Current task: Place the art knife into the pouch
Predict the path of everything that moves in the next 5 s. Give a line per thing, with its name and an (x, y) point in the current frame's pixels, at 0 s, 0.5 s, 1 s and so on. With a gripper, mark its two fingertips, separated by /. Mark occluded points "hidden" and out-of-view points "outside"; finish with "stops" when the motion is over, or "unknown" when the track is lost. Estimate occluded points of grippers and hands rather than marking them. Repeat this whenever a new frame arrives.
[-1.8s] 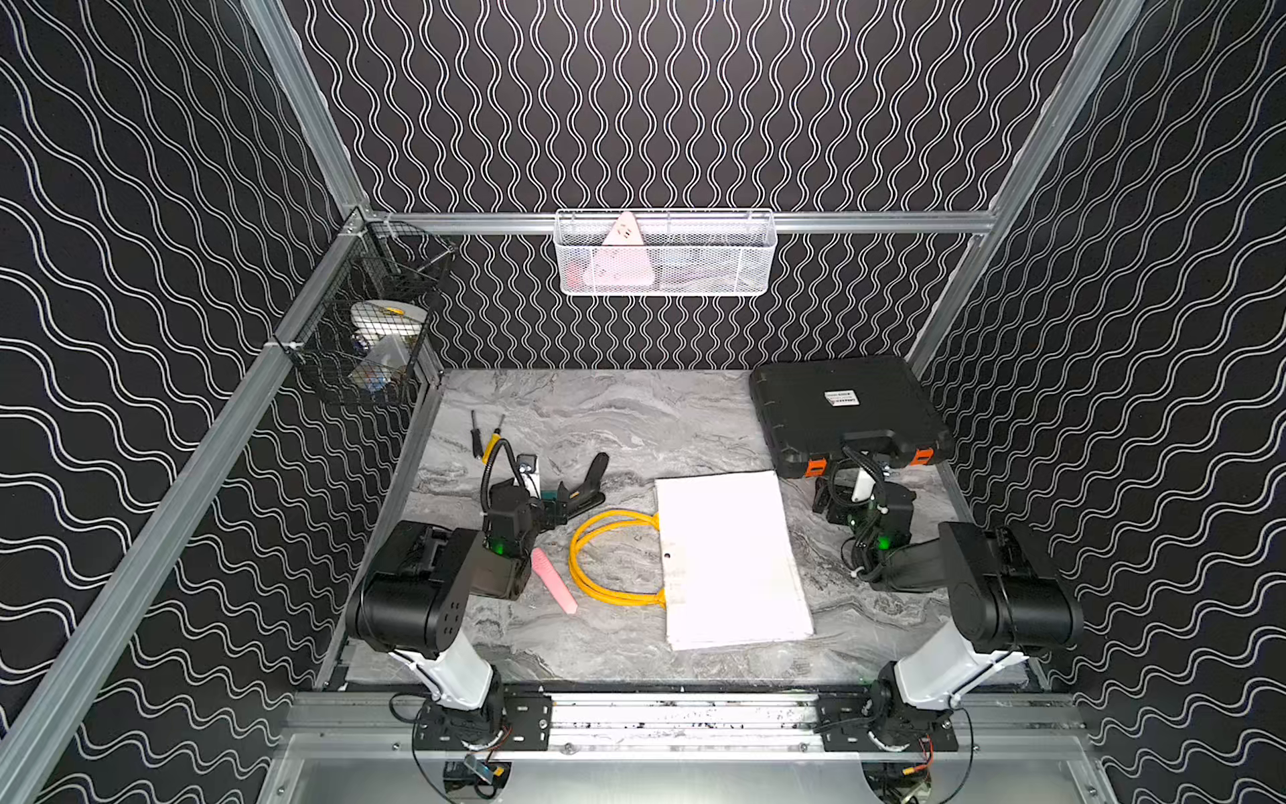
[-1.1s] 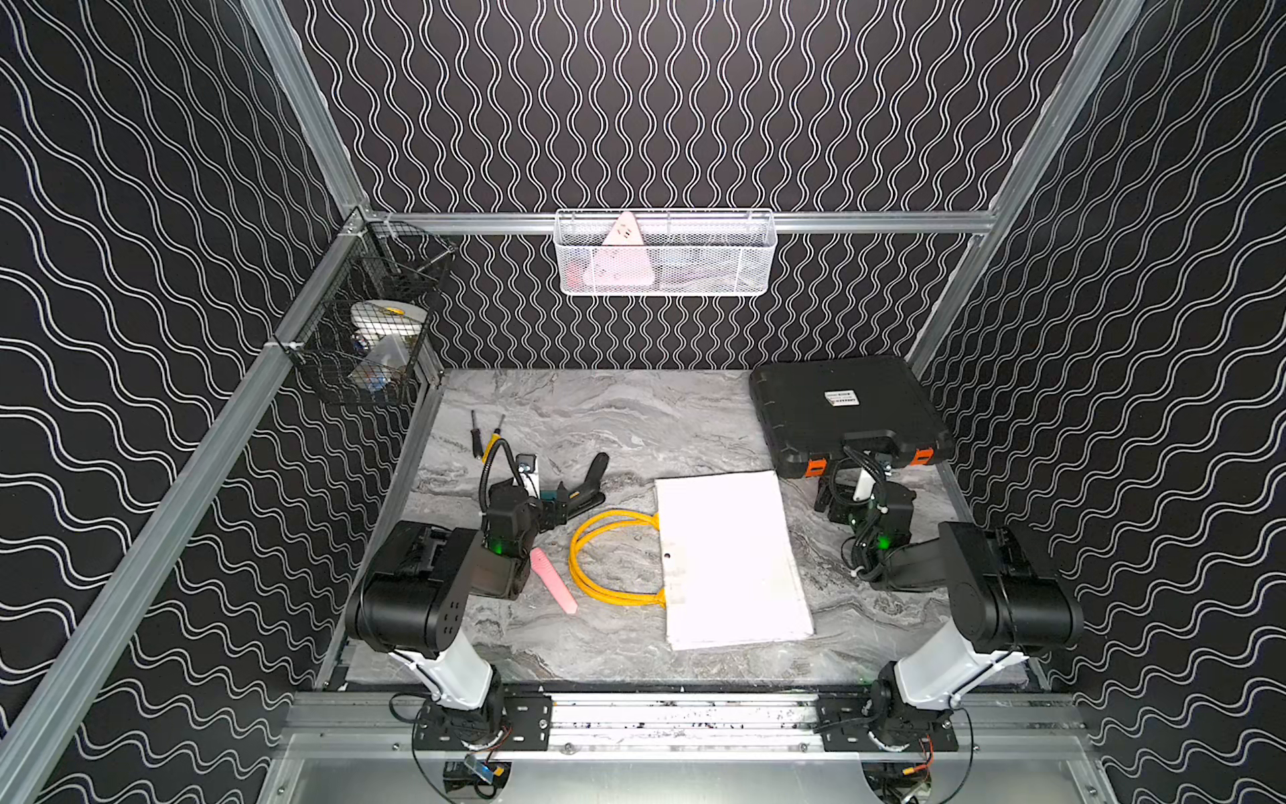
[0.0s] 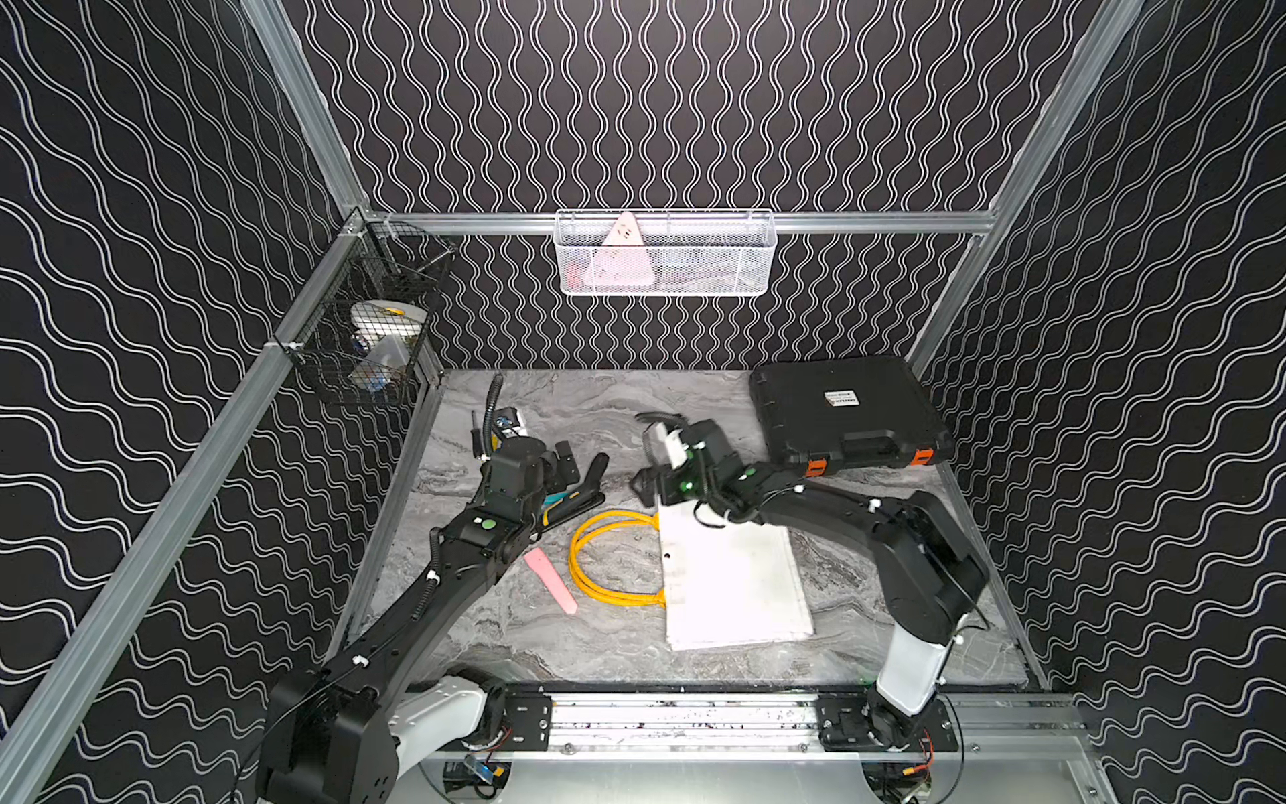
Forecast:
white pouch with yellow handles: (723, 559) (723, 559) (723, 559) (719, 559) (713, 559) (709, 555) (706, 549) (705, 536) (702, 497) (703, 495) (693, 462)
robot's left gripper: (513, 458)/(564, 445) (478, 492)/(523, 467) (480, 517)/(514, 483) (482, 514)/(515, 479) (482, 511)/(515, 477) (483, 508)/(518, 475) (501, 506)/(537, 476) (569, 495)/(606, 475) (611, 509)/(646, 492) (657, 503)/(673, 492) (670, 432)/(671, 432)
robot's right gripper: (633, 484)/(673, 475) (582, 528)/(619, 518) (570, 539)/(597, 533) (557, 545)/(581, 539) (552, 549)/(567, 546) (556, 548)/(557, 548) (588, 497)/(590, 496) (633, 433)/(635, 432) (679, 381)/(681, 380) (680, 388)/(682, 388) (798, 378)/(801, 379)

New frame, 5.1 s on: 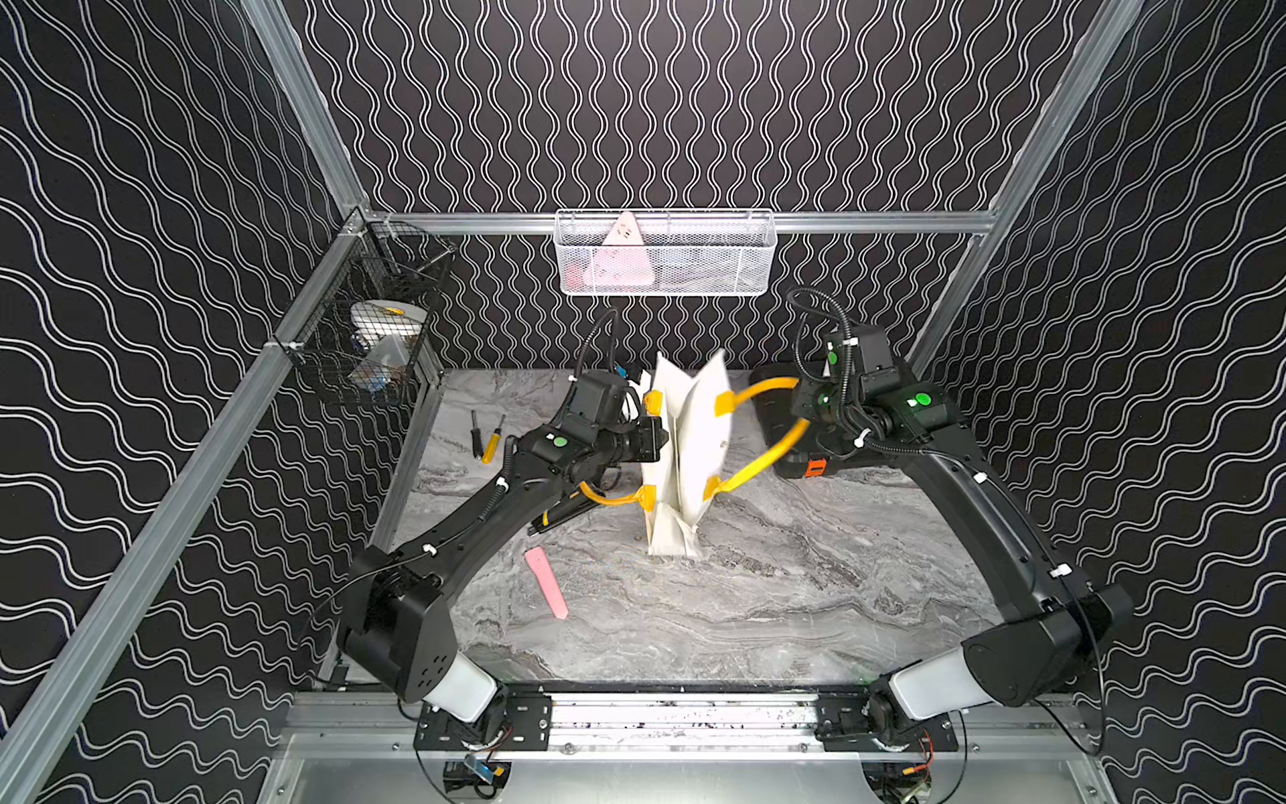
white pouch with yellow handles: (689, 450) (693, 478) (691, 488) (690, 485) (688, 486) (680, 481) (691, 464) (696, 480) (709, 486) stops
robot's left gripper: (667, 437)/(669, 437) (677, 459)/(679, 459) (681, 465)/(683, 465) (679, 462)/(680, 462) (678, 459)/(680, 459) (673, 447)/(674, 447) (625, 428)/(627, 428) (592, 451)/(593, 451) (651, 455)/(653, 455) stops
robot's right gripper: (795, 391)/(818, 397) (768, 409)/(796, 418) (702, 443)/(728, 454) (698, 437)/(725, 448) (682, 451)/(710, 462) (686, 468)/(695, 471) (747, 458)/(748, 458) (794, 460)/(795, 460) (769, 473)/(781, 473) (766, 461)/(789, 463) (783, 461)/(785, 461)

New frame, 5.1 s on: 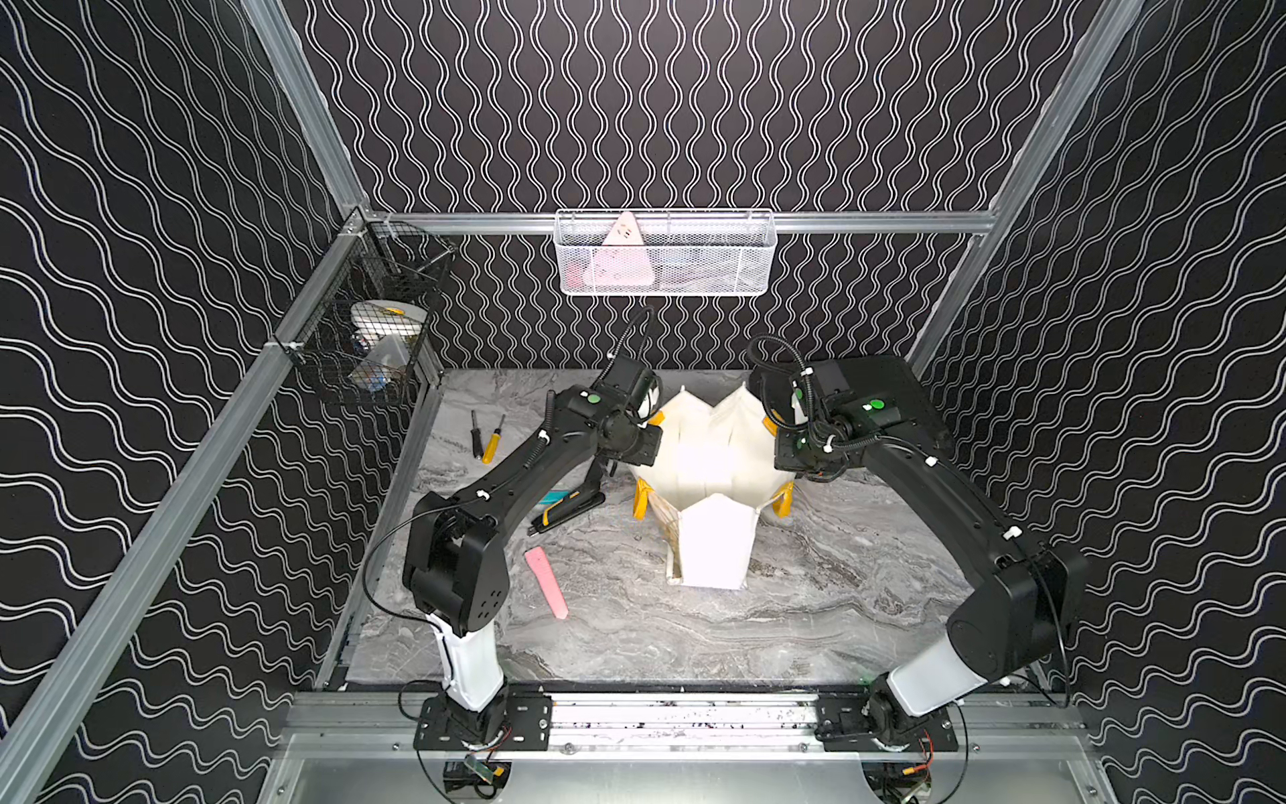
black and yellow utility knife: (561, 511) (561, 511) (561, 511) (561, 511) (561, 511) (561, 511) (561, 511) (564, 512) (570, 509) (575, 496) (609, 416)
robot's left gripper: (643, 451)/(644, 451) (626, 439)/(627, 439) (637, 440)/(638, 441) (634, 419)/(658, 421) (567, 411)/(617, 411) (532, 490)/(581, 491) (547, 493)/(590, 491) (564, 498)/(590, 496) (572, 504)/(588, 503) (578, 483)/(591, 482) (615, 391)/(630, 392)

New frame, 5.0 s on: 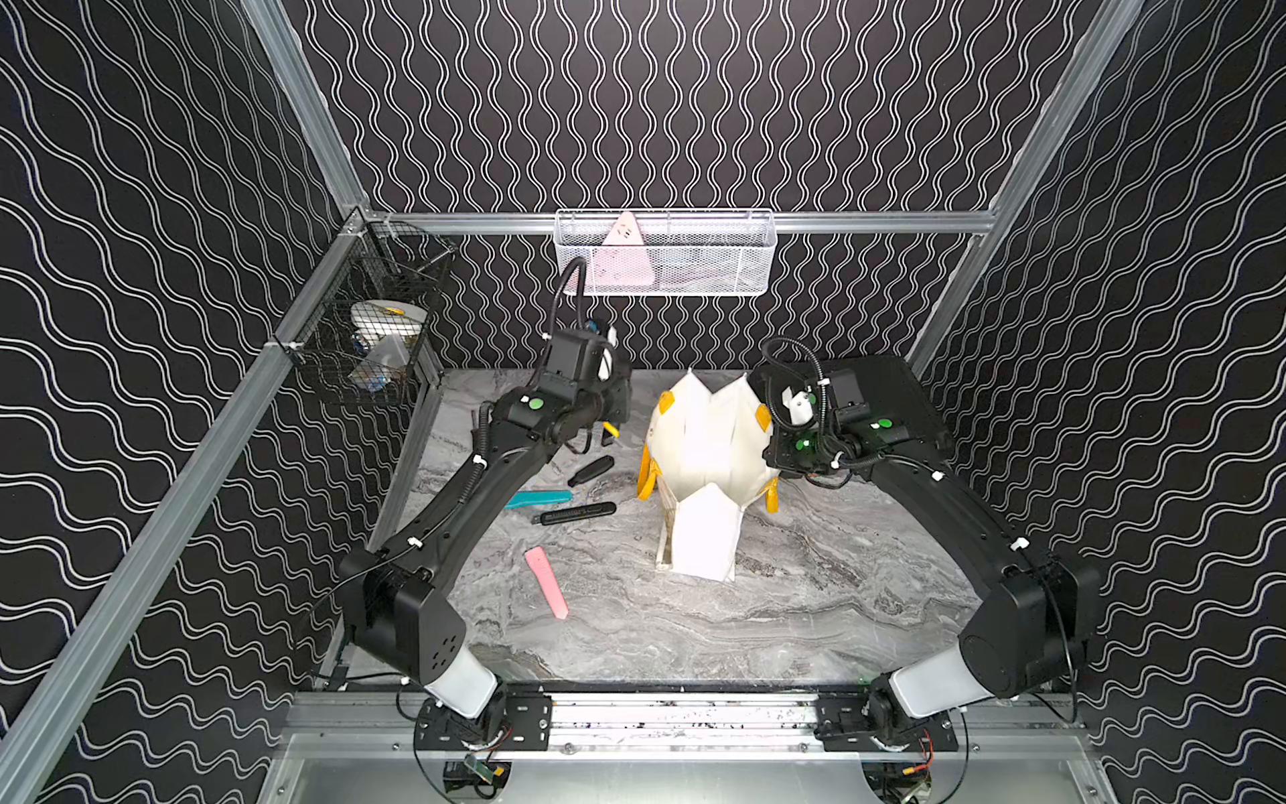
black and yellow utility knife: (609, 416) (693, 418) (731, 460) hidden hidden hidden hidden hidden hidden hidden (691, 490)
robot's left gripper: (615, 391)/(630, 392) (704, 395)/(718, 397) (746, 446)/(758, 450) (723, 489)/(736, 494) (688, 504)/(700, 509) (659, 493)/(680, 505) (684, 455)/(717, 468) (661, 413)/(705, 430) (555, 439)/(607, 437) (511, 533)/(562, 516) (518, 588)/(563, 566)

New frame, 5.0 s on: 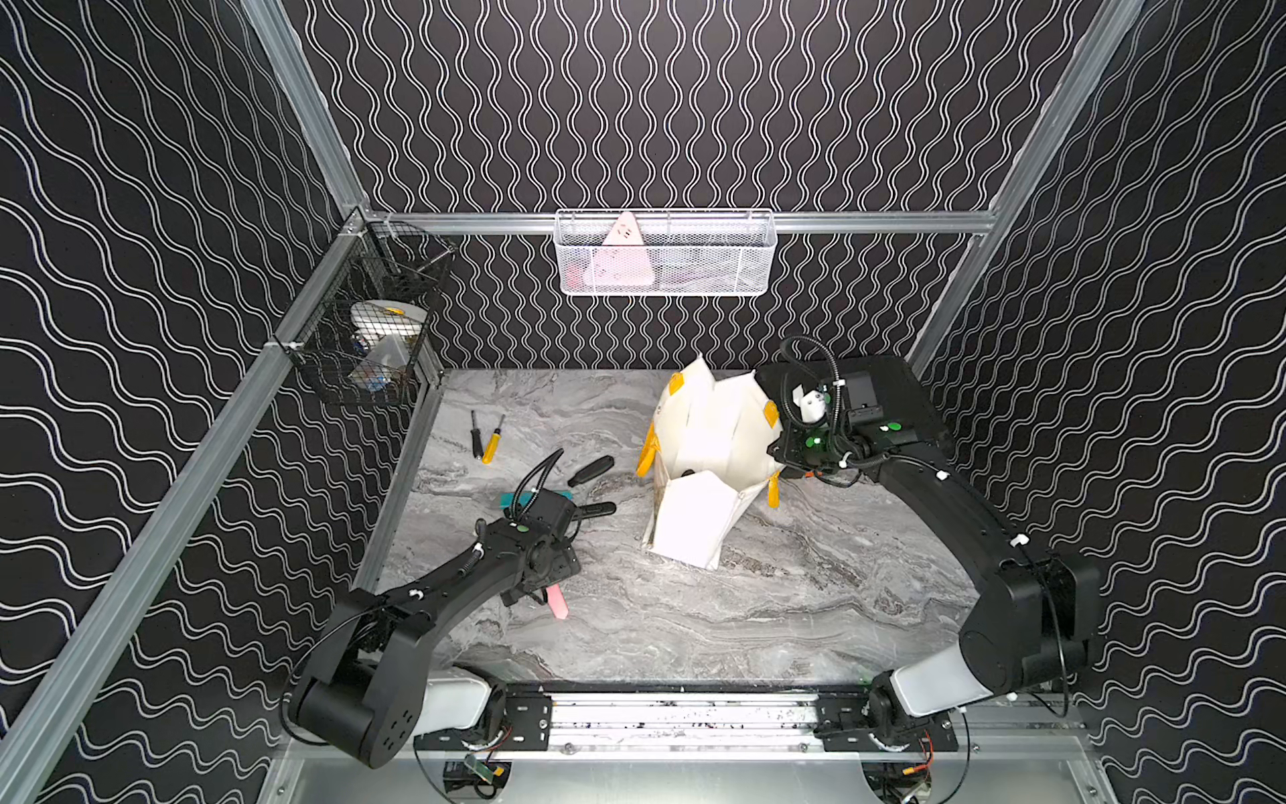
pink art knife: (547, 583) (549, 575) (564, 546) (588, 476) (639, 411) hidden hidden hidden hidden hidden hidden
robot's left gripper: (518, 587)/(563, 566) (533, 576)/(551, 567) (551, 536)/(568, 528) (575, 458)/(593, 453) (621, 380)/(641, 377) (704, 400)/(723, 399) (722, 458)/(740, 460) (699, 483)/(721, 489) (646, 481)/(673, 489) (663, 477)/(695, 490) (696, 465)/(738, 480)

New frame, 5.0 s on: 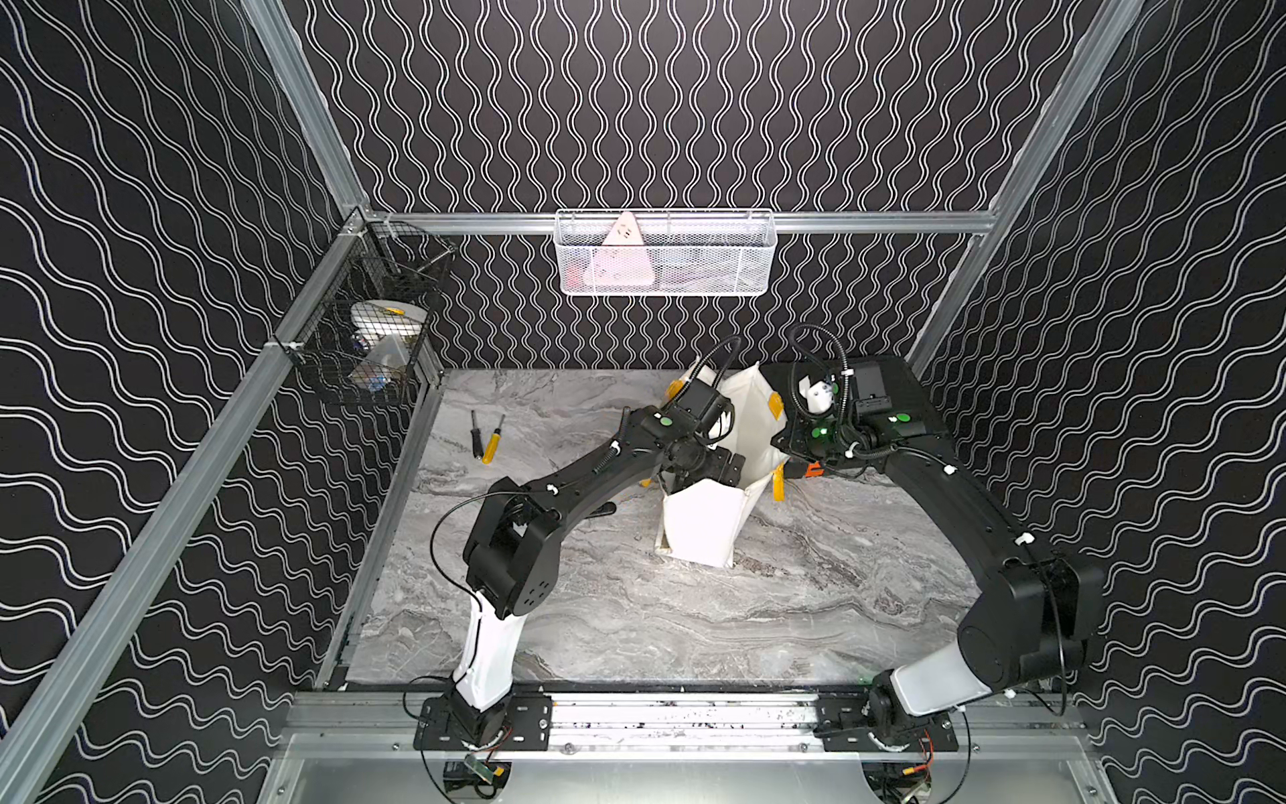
curved black utility knife: hidden hidden (591, 470) (591, 470) (591, 471) (591, 474) (590, 474) (586, 464) (622, 446) (683, 448) hidden
robot's left gripper: (696, 465)/(738, 480) (677, 429)/(725, 445) (577, 413)/(628, 412) (543, 487)/(590, 480) (565, 475)/(608, 470) (576, 476)/(605, 475) (586, 476)/(599, 477) (580, 475)/(594, 476) (622, 412)/(638, 413) (709, 424)/(725, 428) (725, 459)/(738, 464)

